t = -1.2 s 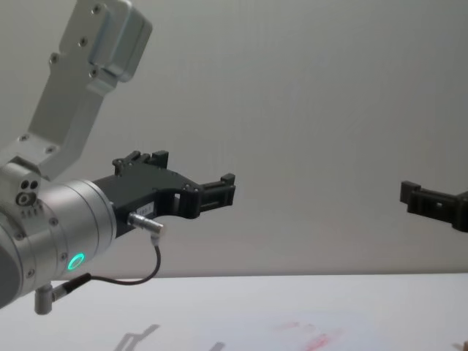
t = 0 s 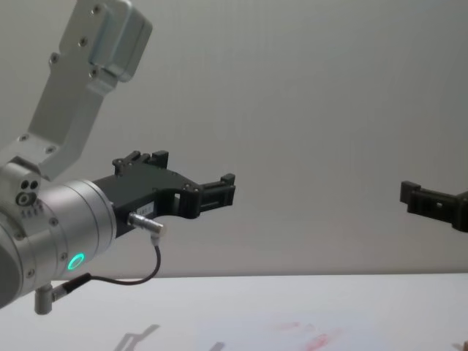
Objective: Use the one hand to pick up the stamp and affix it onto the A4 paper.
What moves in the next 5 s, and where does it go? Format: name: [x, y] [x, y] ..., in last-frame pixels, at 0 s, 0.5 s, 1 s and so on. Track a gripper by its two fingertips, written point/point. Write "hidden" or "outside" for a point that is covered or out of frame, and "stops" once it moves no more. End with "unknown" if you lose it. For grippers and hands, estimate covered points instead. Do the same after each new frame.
wooden block stamp: [466, 347] [466, 347] [466, 347] [466, 347] [466, 347] [466, 347] hidden hidden hidden [412, 322] hidden
white A4 paper with red marks: [290, 333] [290, 333] [290, 333] [290, 333] [290, 333] [290, 333] [290, 333] [290, 333] [290, 333] [288, 334] [276, 334]
right gripper: [404, 192]/[467, 183] [412, 201]/[467, 192] [432, 224]/[467, 214] outside outside outside outside outside outside [405, 320]/[424, 309] outside

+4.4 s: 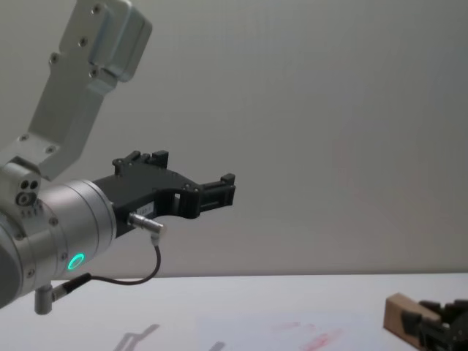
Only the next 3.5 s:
wooden block stamp: [412, 322] hidden hidden hidden [418, 255] [454, 296] [467, 328] [466, 339]
white A4 paper with red marks: [290, 333] [278, 334] [266, 334] [259, 333] [257, 331] stops
right gripper: [405, 320]/[424, 309] outside outside outside [410, 253]/[431, 245] [445, 284]/[467, 276] outside outside

